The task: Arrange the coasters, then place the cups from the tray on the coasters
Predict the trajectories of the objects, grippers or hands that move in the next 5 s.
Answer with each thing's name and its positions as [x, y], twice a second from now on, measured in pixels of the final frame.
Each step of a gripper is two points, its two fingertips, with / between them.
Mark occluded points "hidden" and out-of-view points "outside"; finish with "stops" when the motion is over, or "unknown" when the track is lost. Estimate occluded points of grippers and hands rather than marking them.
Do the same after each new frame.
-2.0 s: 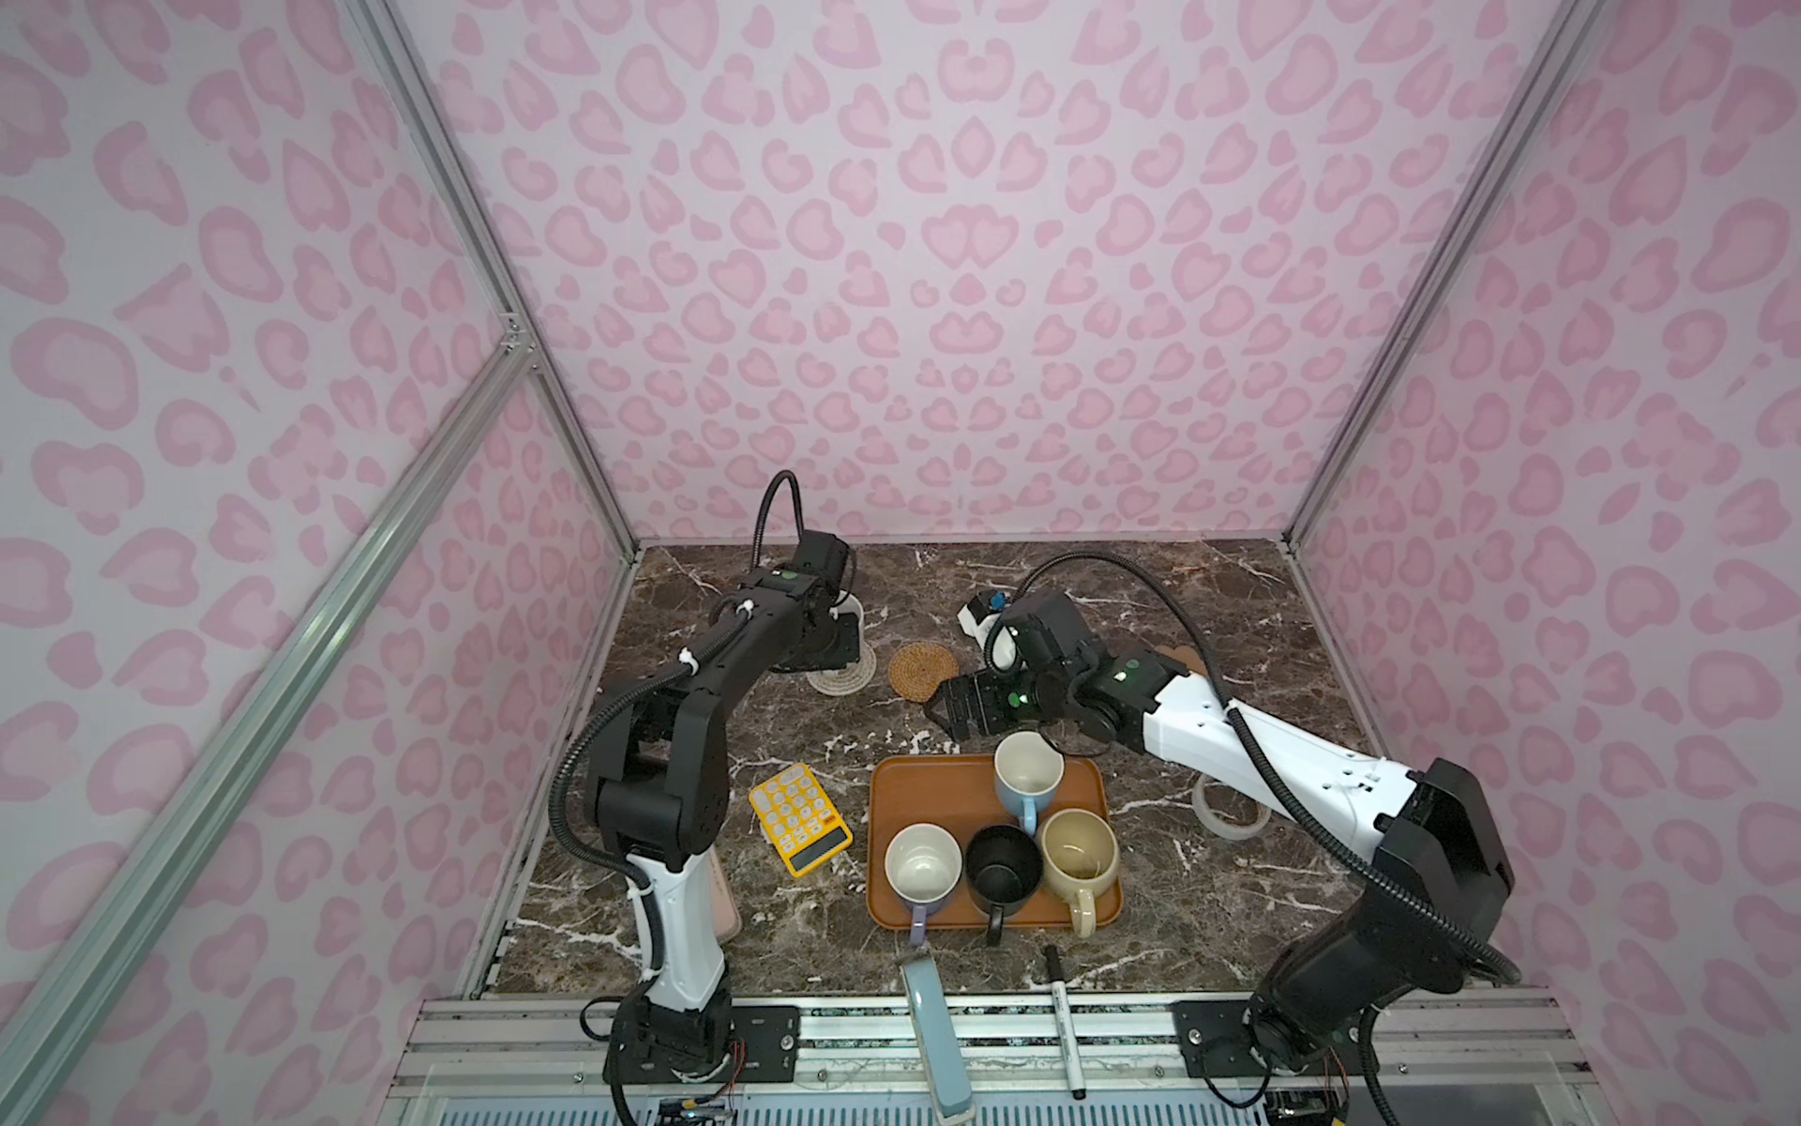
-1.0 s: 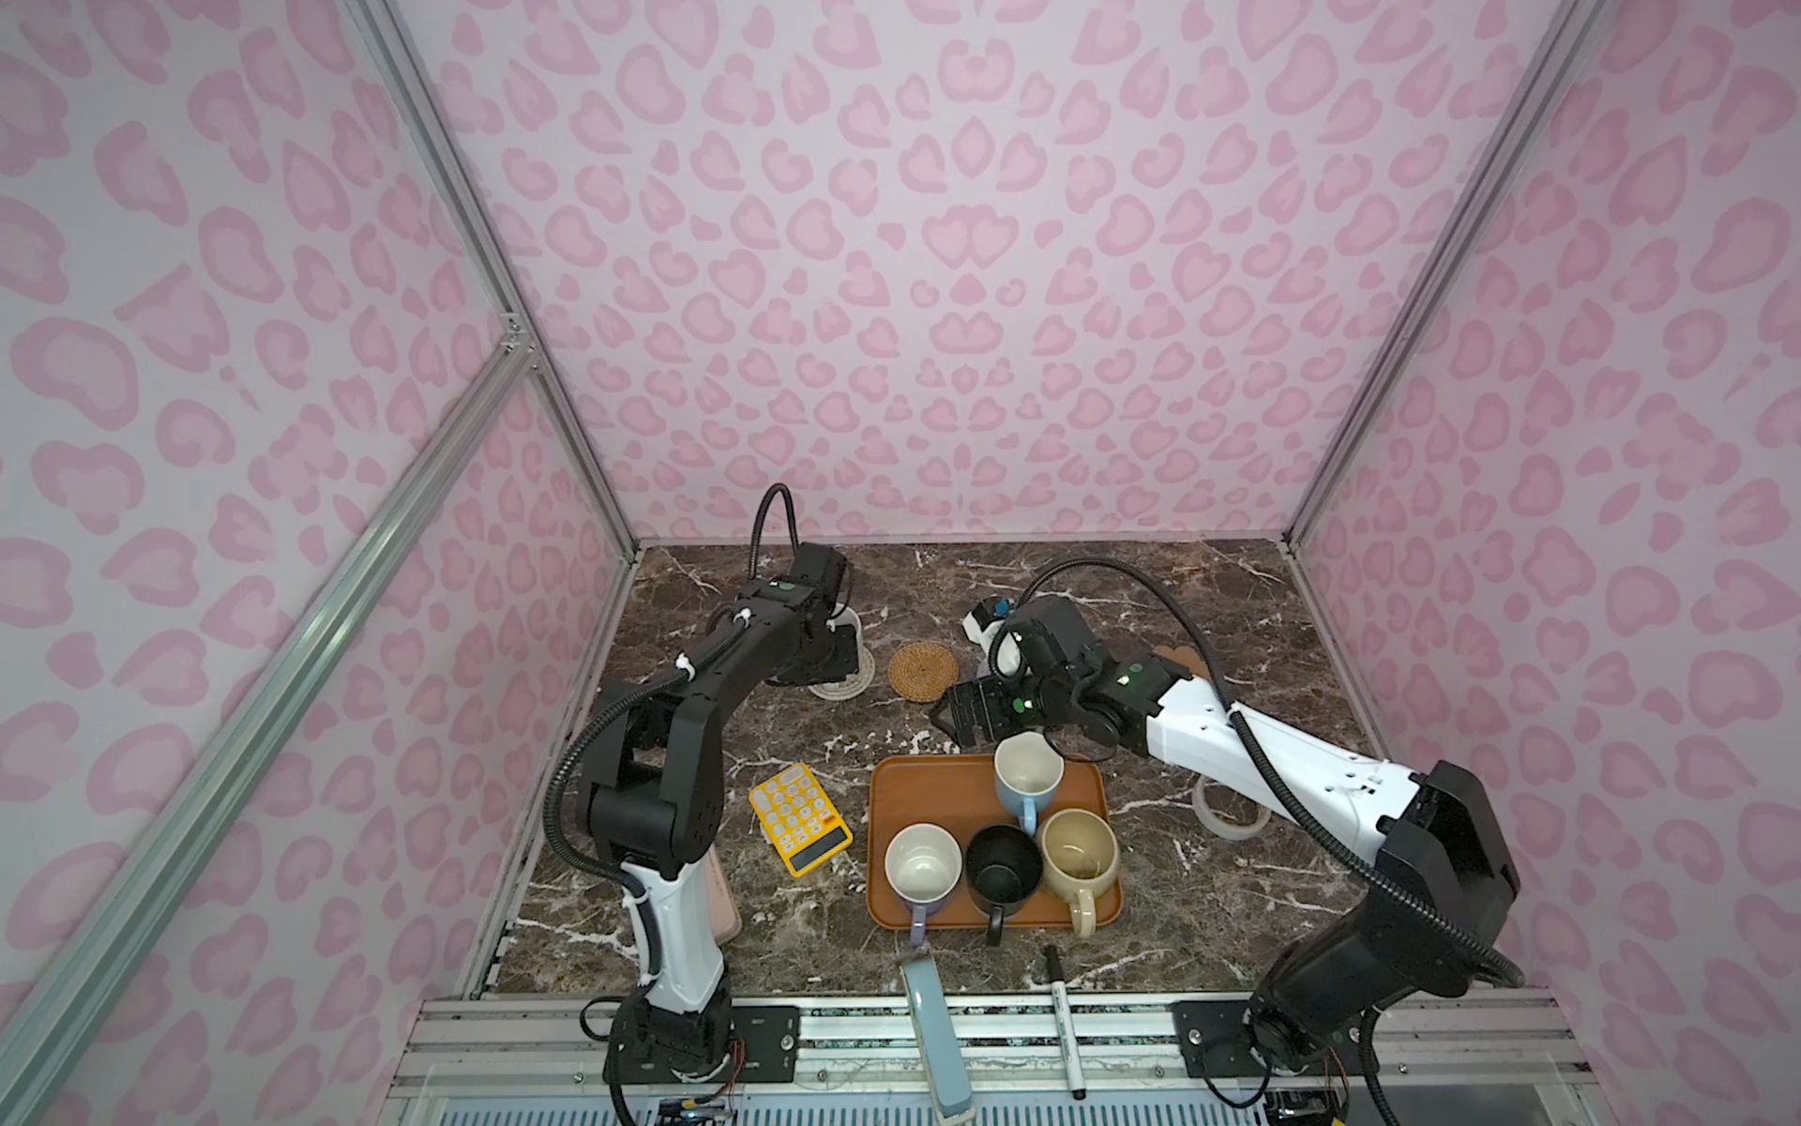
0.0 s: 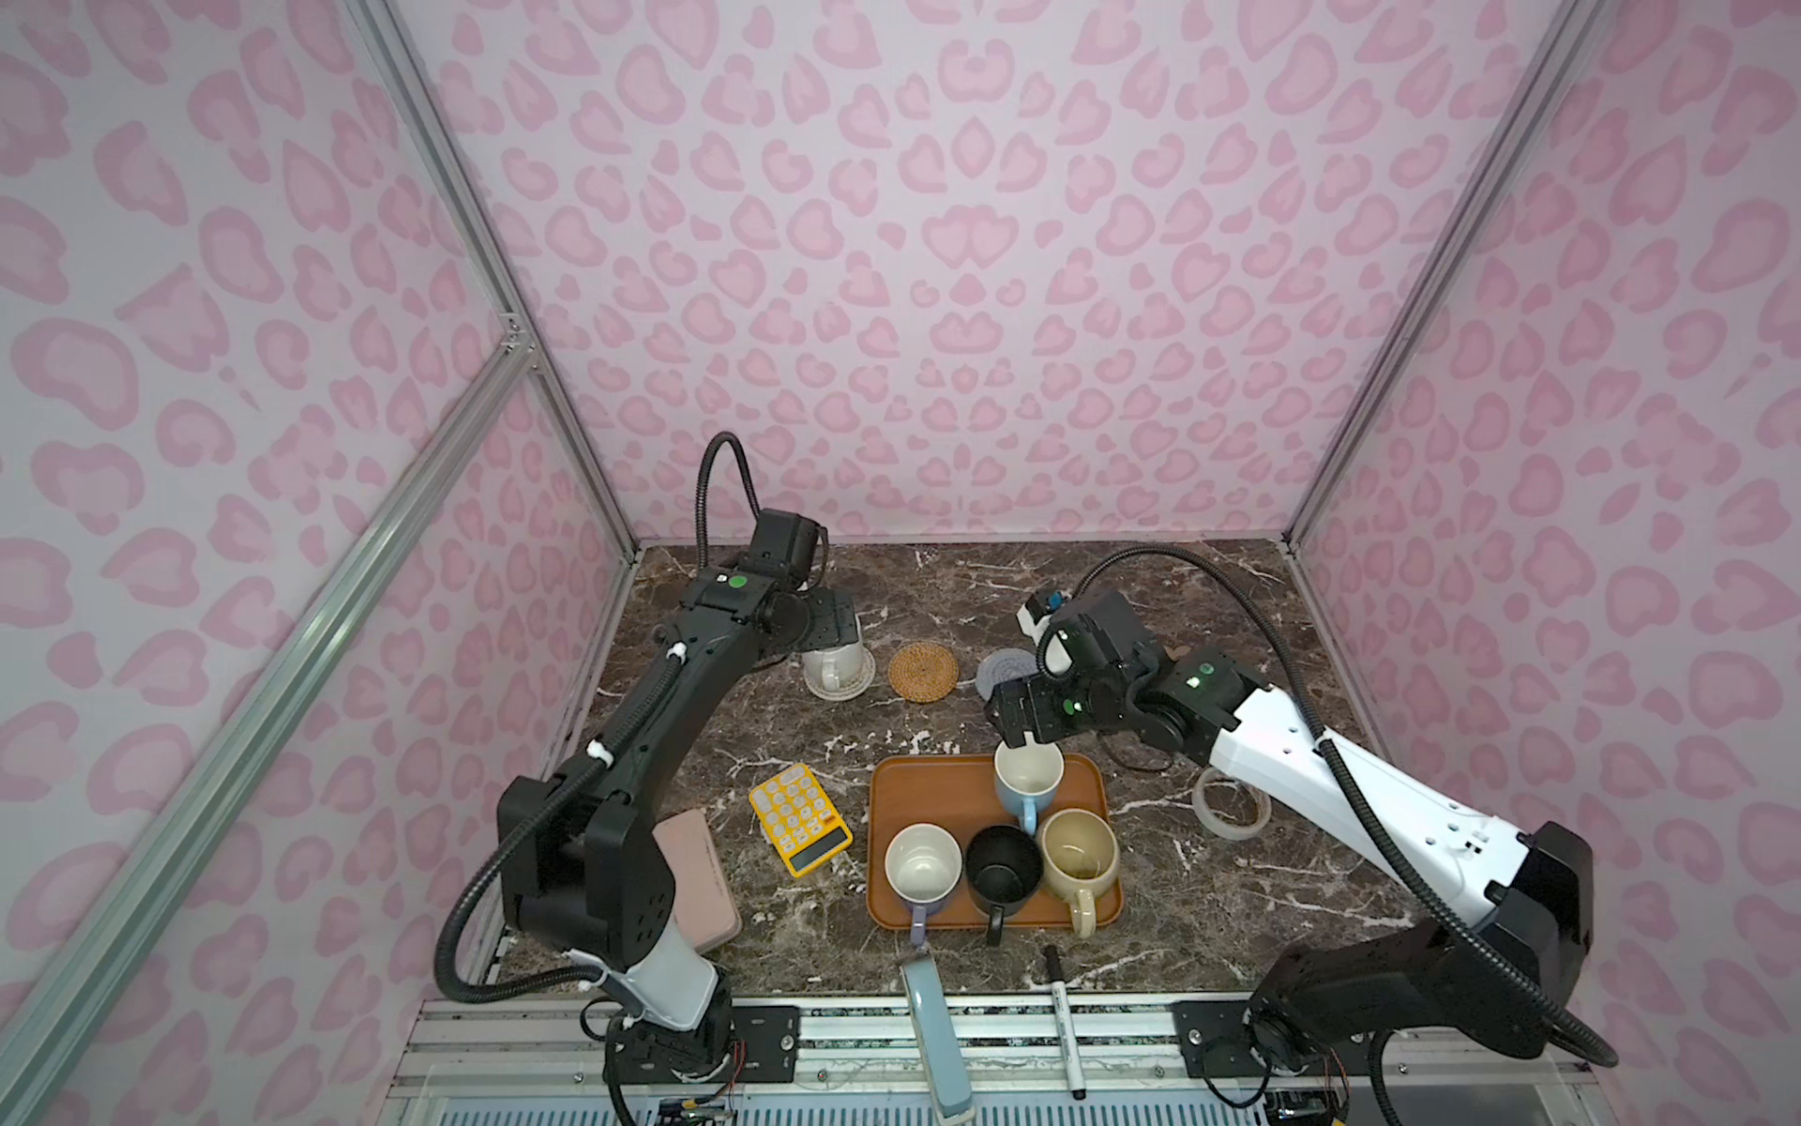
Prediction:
light blue mug: [1027, 774] [1027, 774] [1027, 774] [1026, 773] [1020, 766] [1014, 756] [1006, 734] [982, 698] [954, 659] [937, 636] hidden
robot's left gripper: [777, 633]/[843, 619] [837, 702]/[903, 682] [881, 763]/[940, 739] [898, 768]/[956, 742] [901, 772]/[956, 743] [900, 767]/[954, 736] [898, 758]/[950, 726] [883, 750]/[938, 719] [836, 721]/[891, 686] stops
robot's right gripper: [987, 712]/[1054, 693] [1033, 795]/[1081, 780] [1016, 816]/[1047, 807] [1014, 808]/[1037, 803] [1015, 803]/[1029, 800] [1021, 797]/[1027, 795] [1016, 777]/[1023, 775] [987, 704]/[994, 704] [954, 674]/[961, 673] [927, 664]/[934, 664] [923, 665]/[930, 665]

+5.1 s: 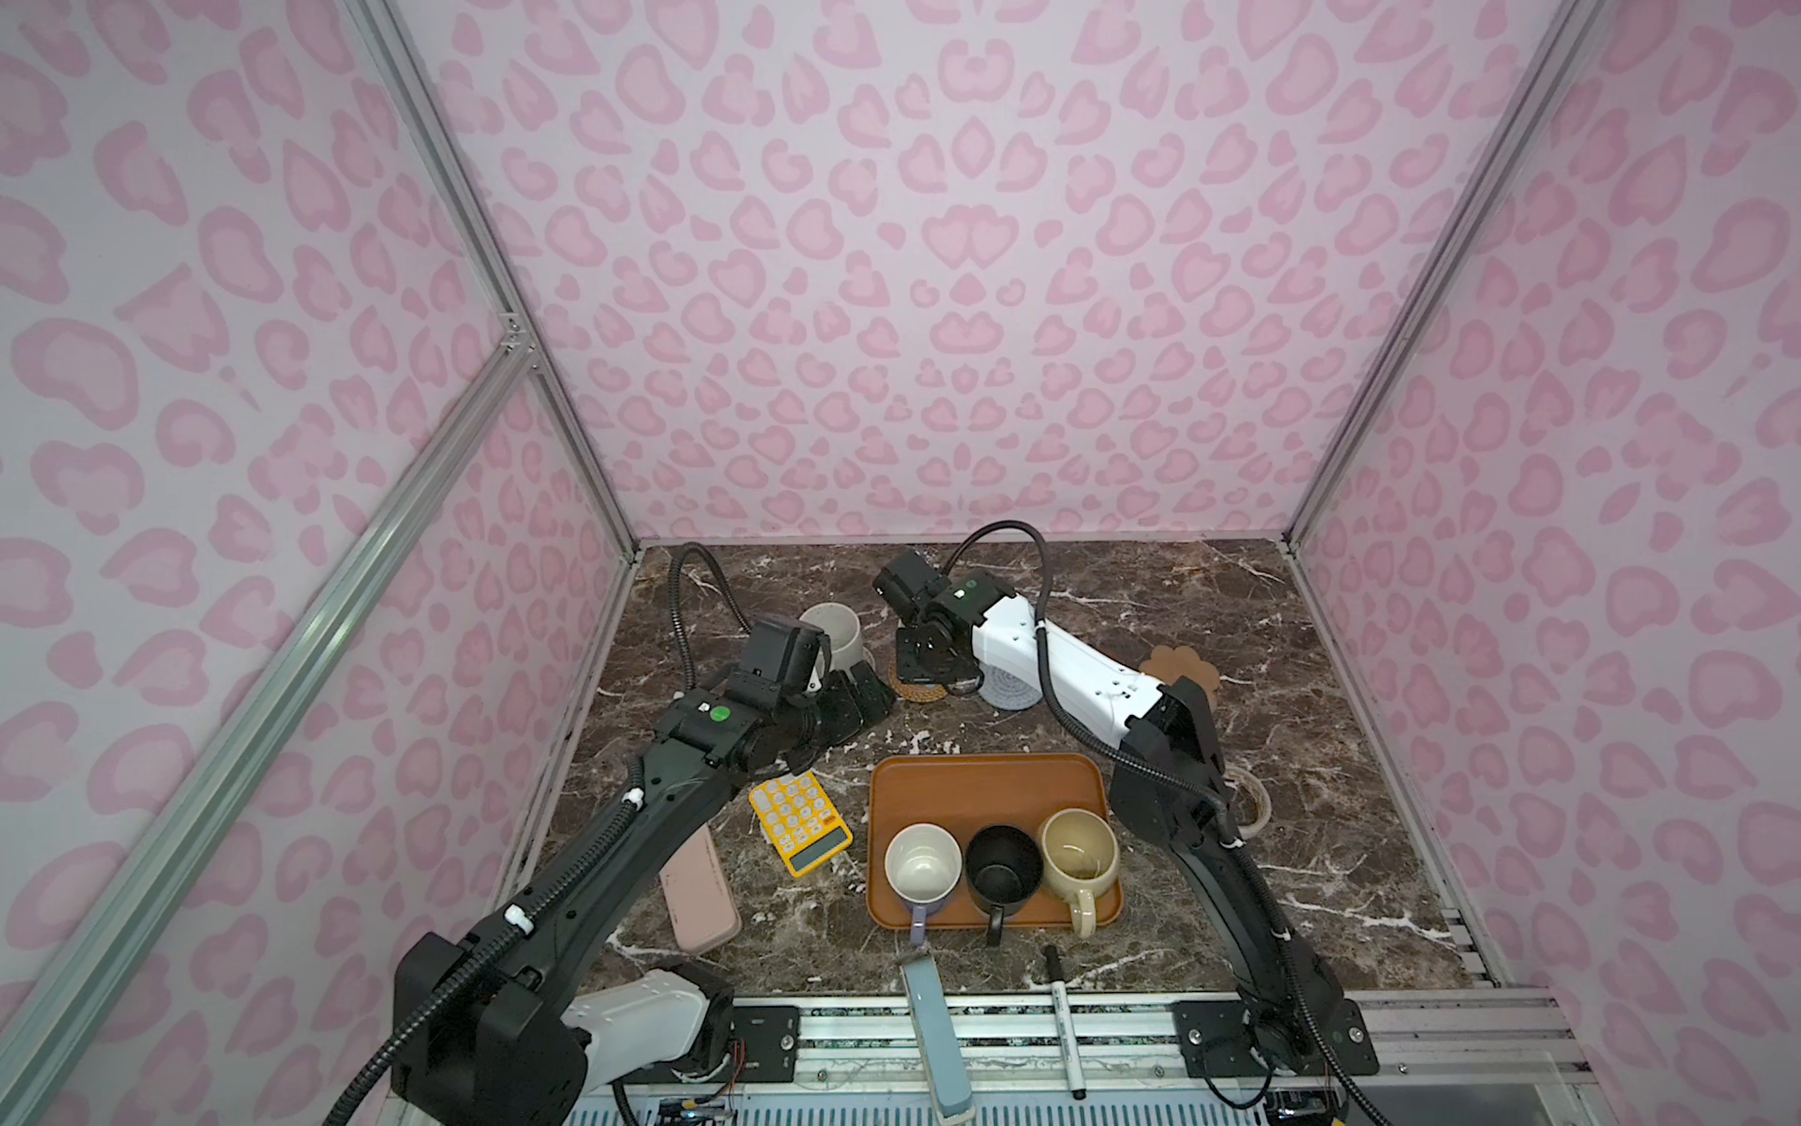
robot's left gripper: [837, 730]/[890, 693] [837, 731]/[890, 695] [837, 731]/[890, 695] [836, 734]/[889, 698] [830, 741]/[885, 707] [853, 791]/[916, 768] [885, 854]/[945, 842] [913, 897]/[958, 896] [913, 913]/[945, 911] [922, 914]/[942, 914] [927, 909]/[935, 909]
robot's right gripper: [924, 669]/[931, 669] [925, 671]/[932, 671] [923, 666]/[929, 666] [923, 671]/[929, 671] [893, 664]/[961, 663] [948, 655]/[1019, 654] [1007, 745]/[1072, 733] [1024, 802]/[1083, 785] [1010, 830]/[1065, 808] stops

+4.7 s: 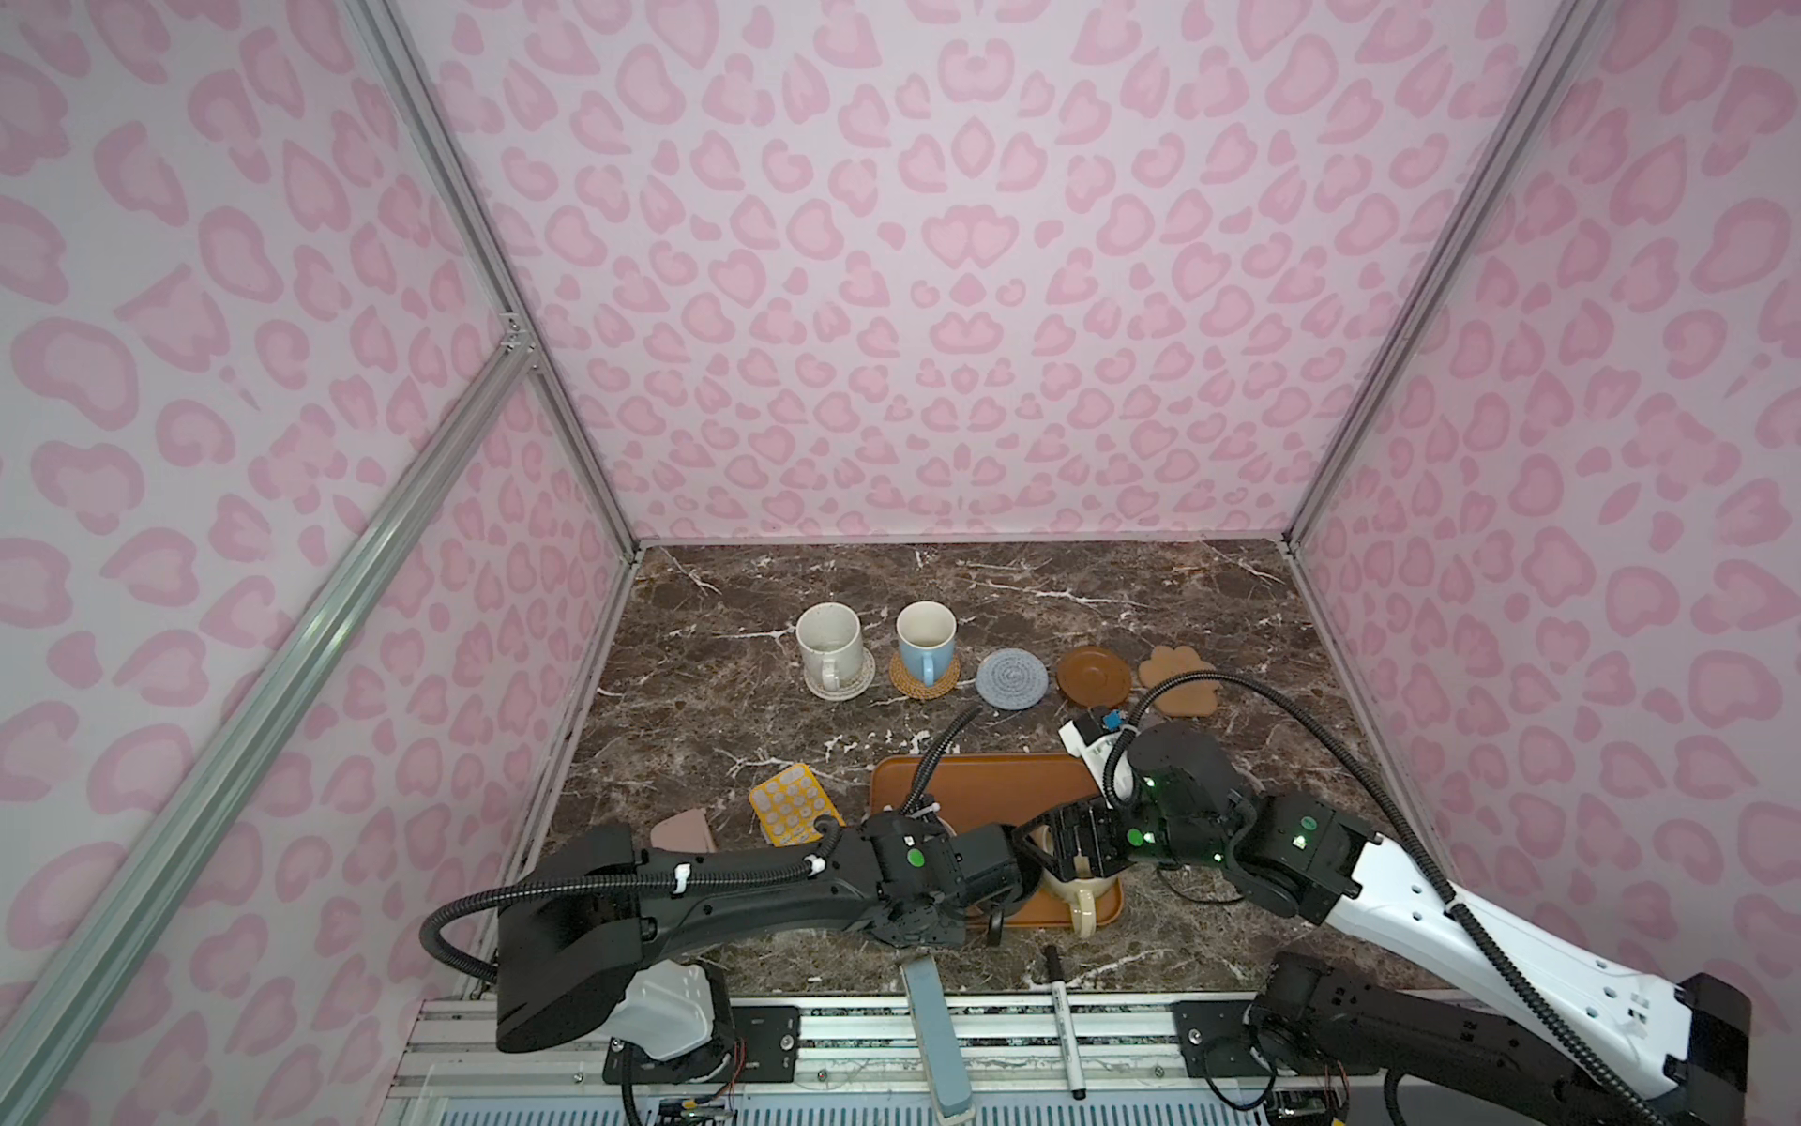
robot's left gripper: [924, 913]/[939, 913] [926, 906]/[936, 906] [926, 886]/[936, 886] [919, 820]/[929, 819] [954, 729]/[964, 728] [987, 689]/[996, 689] [1012, 674]/[1020, 674] stops
robot's right gripper: [1014, 838]/[1069, 819] [1017, 838]/[1072, 820] [1012, 829]/[1066, 813] [1006, 800]/[1060, 787] [1044, 726]/[1098, 730] [1077, 711]/[1130, 723] [1094, 708]/[1151, 725] [1091, 718]/[1147, 738] [1086, 725]/[1141, 745] stops

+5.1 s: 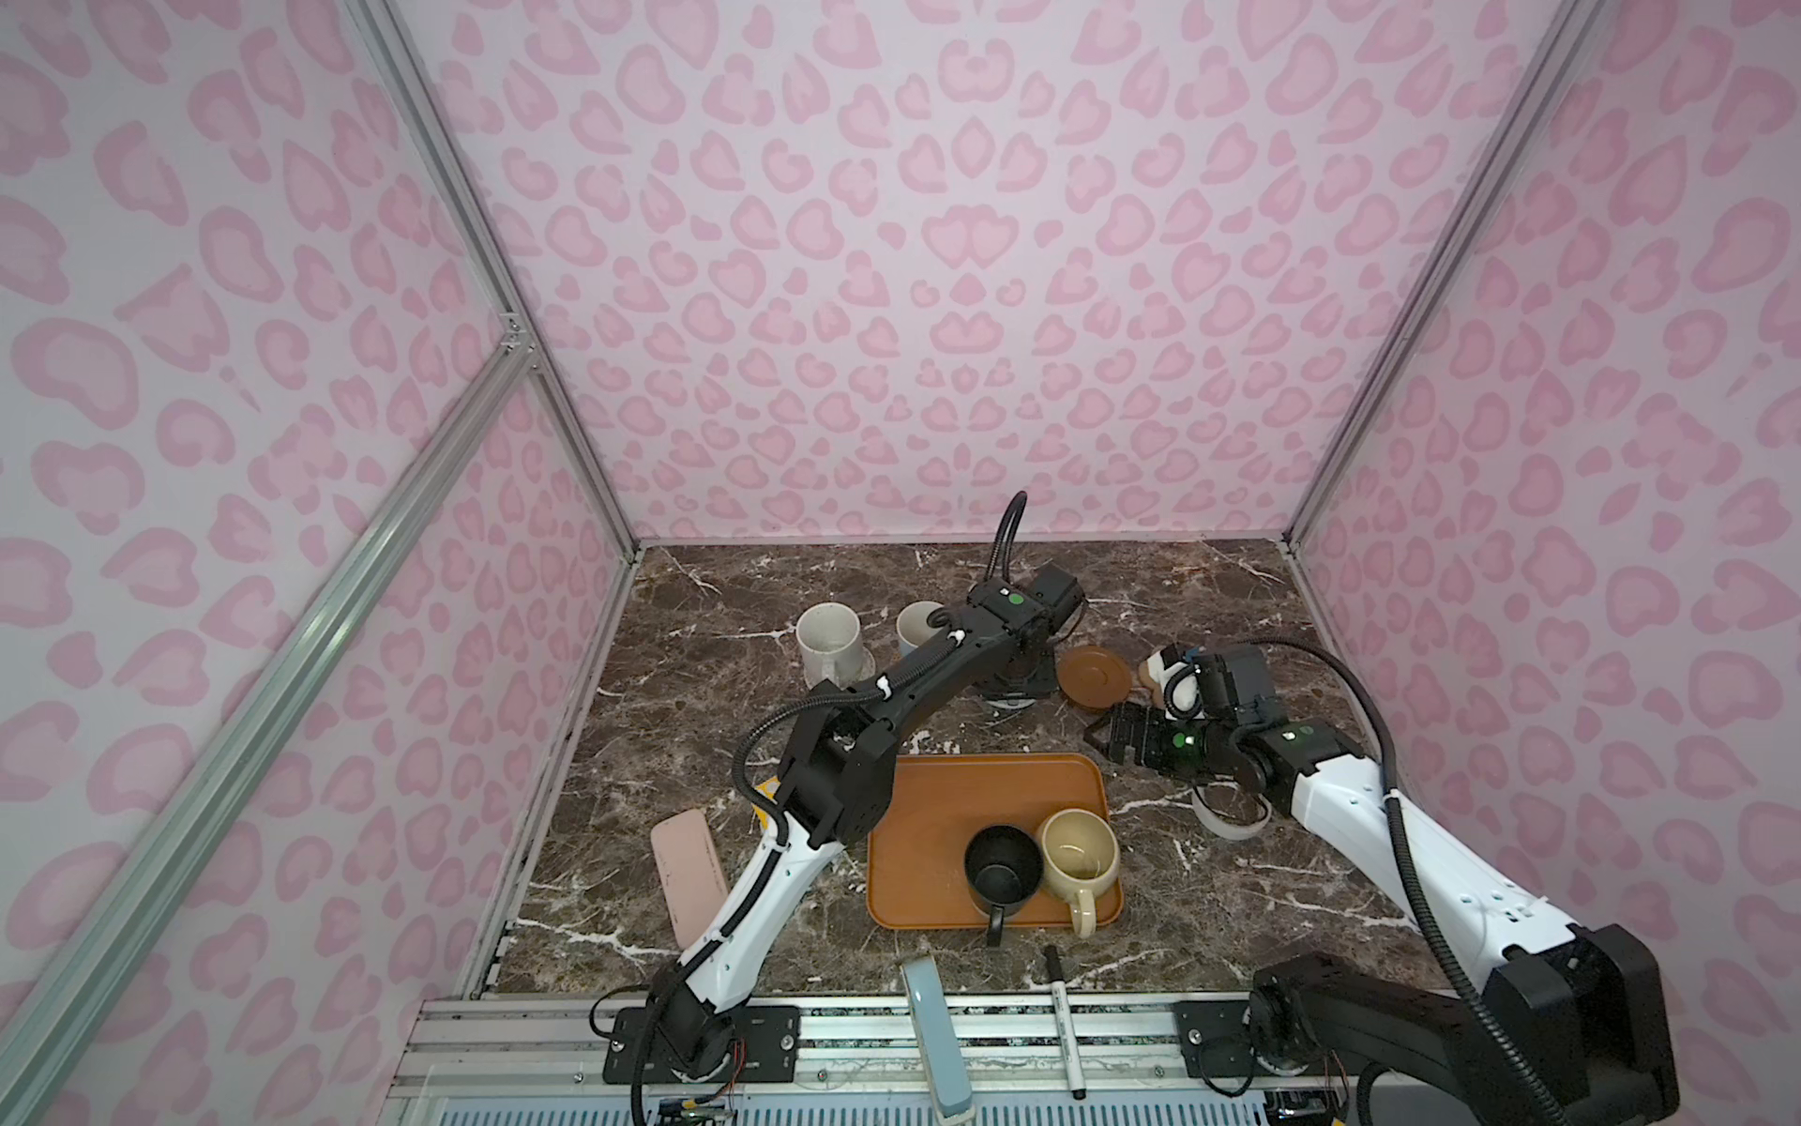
robot's left gripper: [1005, 685]/[1033, 683] [986, 681]/[1051, 673] [943, 658]/[1014, 642] [889, 717]/[961, 698] [875, 780]/[944, 759] [870, 816]/[937, 794] [864, 831]/[931, 808] [869, 841]/[934, 816] [881, 847]/[943, 820] stops
robot's right gripper: [1086, 734]/[1141, 752] [1092, 741]/[1150, 751] [1055, 797]/[1119, 782] [1029, 878]/[1092, 844] [994, 938]/[1050, 899] [984, 943]/[1034, 912] [992, 927]/[1031, 906] [1006, 915]/[1025, 905] [1007, 915]/[1030, 902] [1009, 910]/[1019, 903] [1004, 909]/[1013, 902]

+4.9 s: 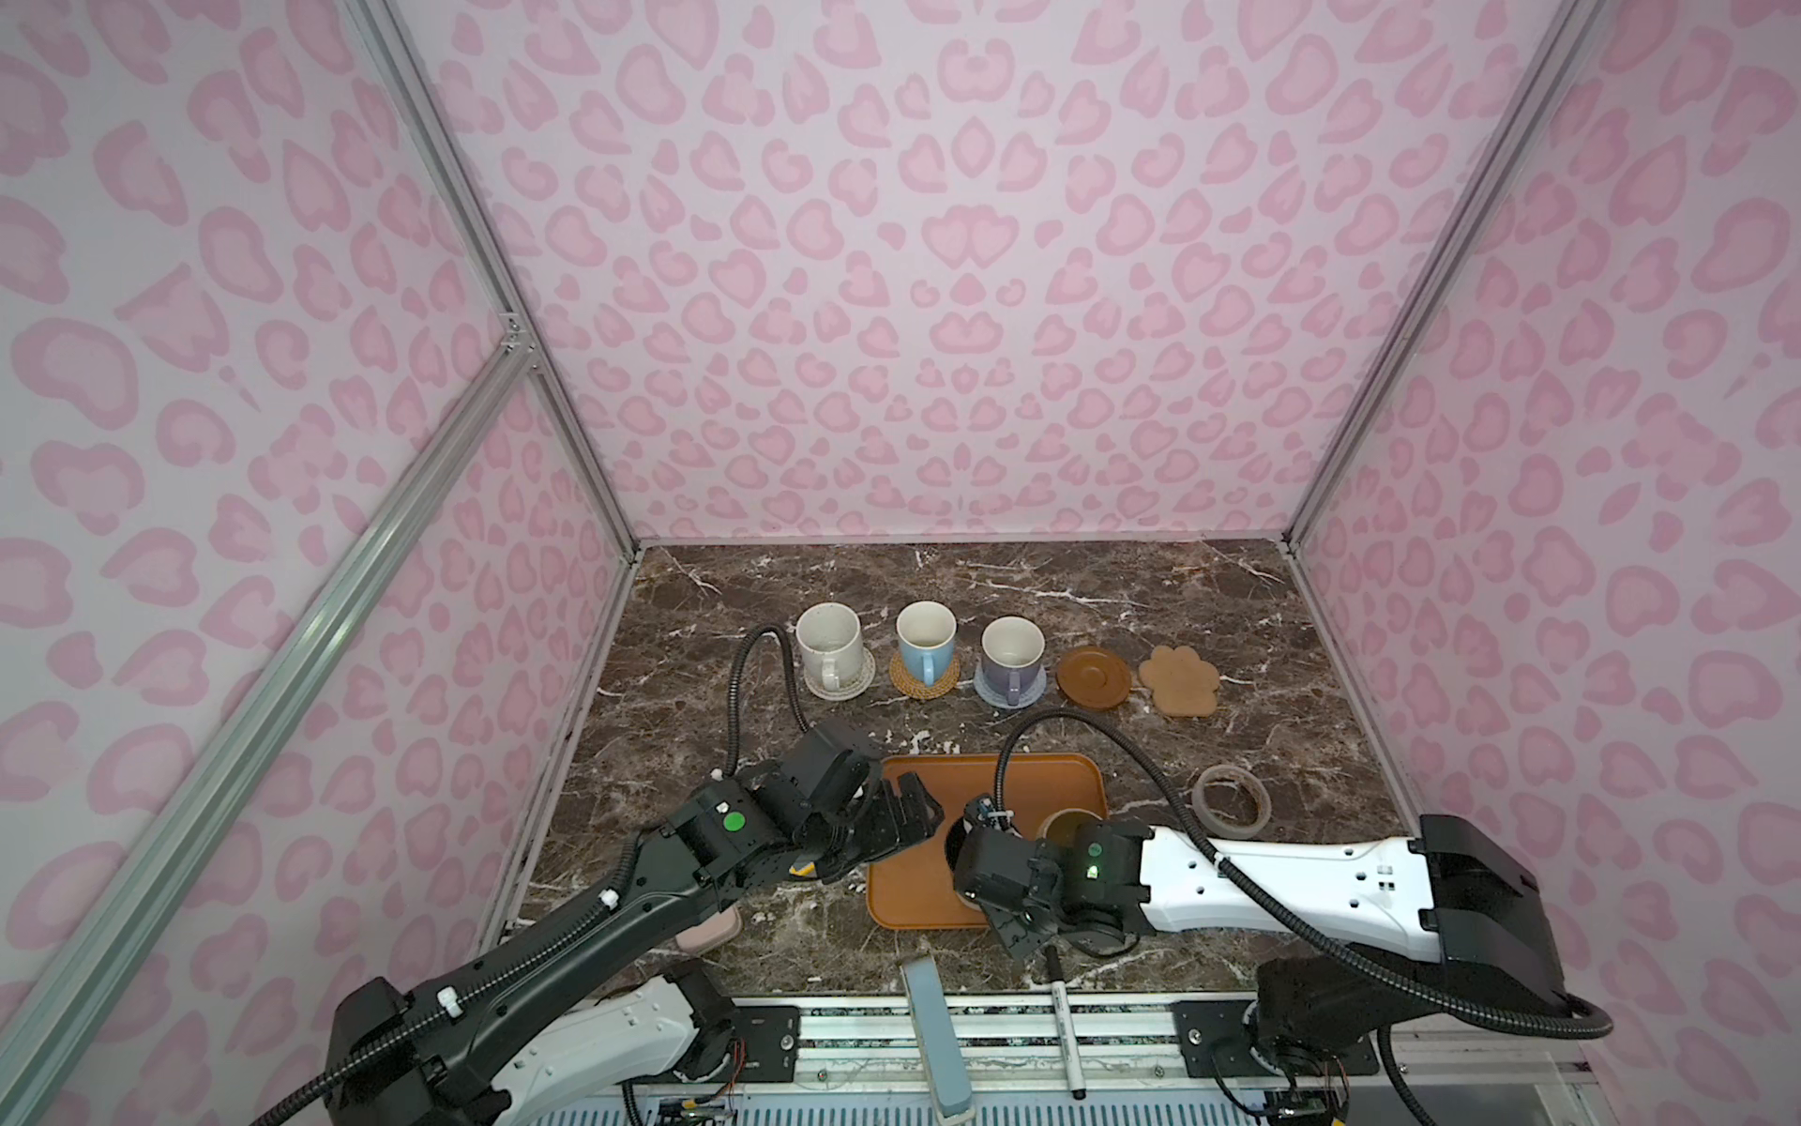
black mug: [982, 853] [974, 839] [999, 799] [1075, 743] [1122, 711] [1115, 665] [1104, 643] stops
robot's left gripper: [882, 839]/[942, 810] [883, 818]/[938, 786] [881, 790]/[934, 758] [916, 759]/[973, 732] [965, 743]/[1028, 718] [983, 742]/[1045, 718] stops
robot's right gripper: [1005, 909]/[1014, 903] [993, 895]/[1003, 889] [1015, 849]/[1025, 845] [1090, 778]/[1101, 776] [1132, 735]/[1143, 735] [1120, 687]/[1130, 687] [1107, 661]/[1117, 661] [1102, 665]/[1112, 665] [1104, 686]/[1113, 686] [1102, 685]/[1113, 685] [1088, 685]/[1139, 686]

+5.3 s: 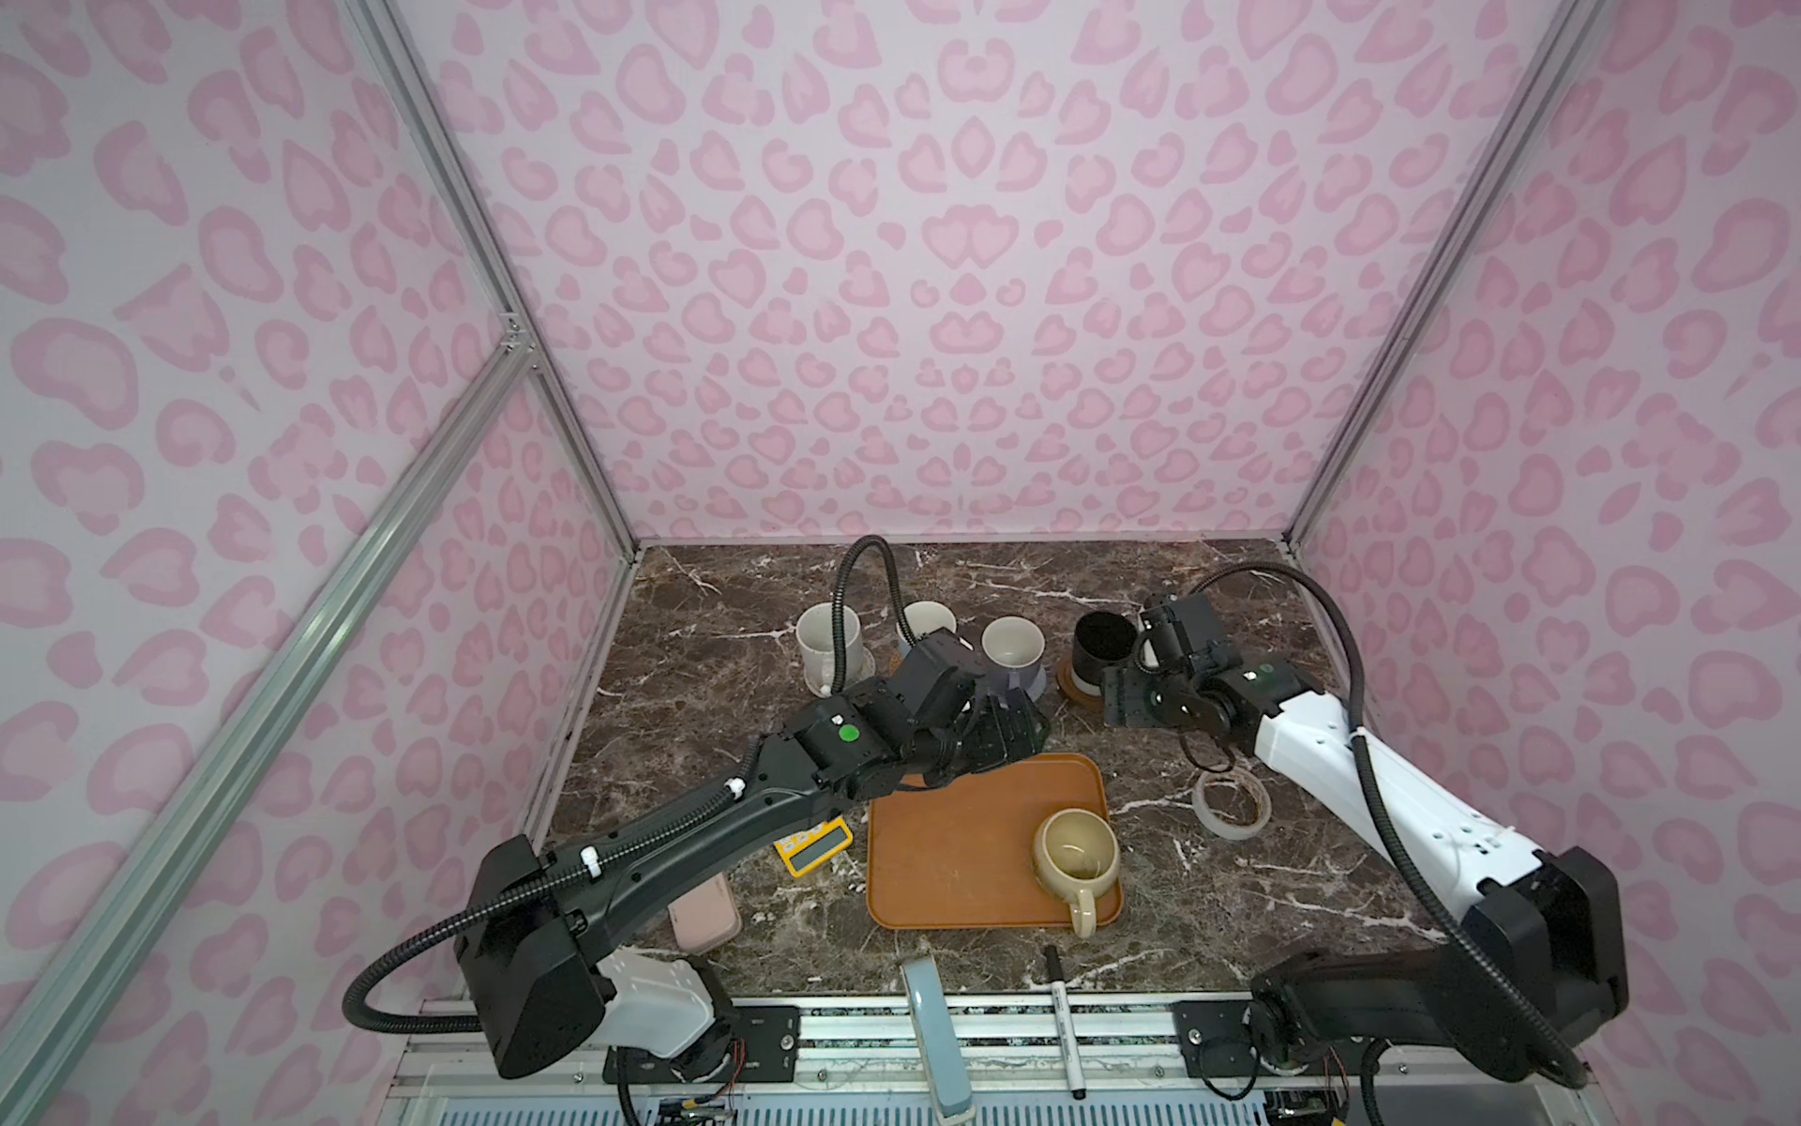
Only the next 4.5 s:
beige mug: [1078, 859] [1078, 858] [1076, 857] [1073, 854] [1070, 849] [1067, 844] [1079, 830] [1120, 784] [1185, 743] [1201, 694]
robot's left gripper: [985, 747]/[1047, 725] [975, 768]/[1037, 746] [986, 792]/[1048, 768] [996, 800]/[1054, 771] [987, 812]/[1039, 773] [985, 810]/[1037, 771] [982, 796]/[1037, 760] [983, 777]/[1038, 743] [1012, 734]/[1069, 703] [1028, 726]/[1087, 697]
robot's right gripper: [1103, 697]/[1170, 698] [1094, 840]/[1165, 821] [1075, 919]/[1131, 896] [1084, 900]/[1104, 895] [1082, 897]/[1092, 894] [1081, 896]/[1092, 893] [1093, 877]/[1103, 874] [1133, 821]/[1144, 821] [1196, 776]/[1208, 778] [1208, 713]/[1219, 716]

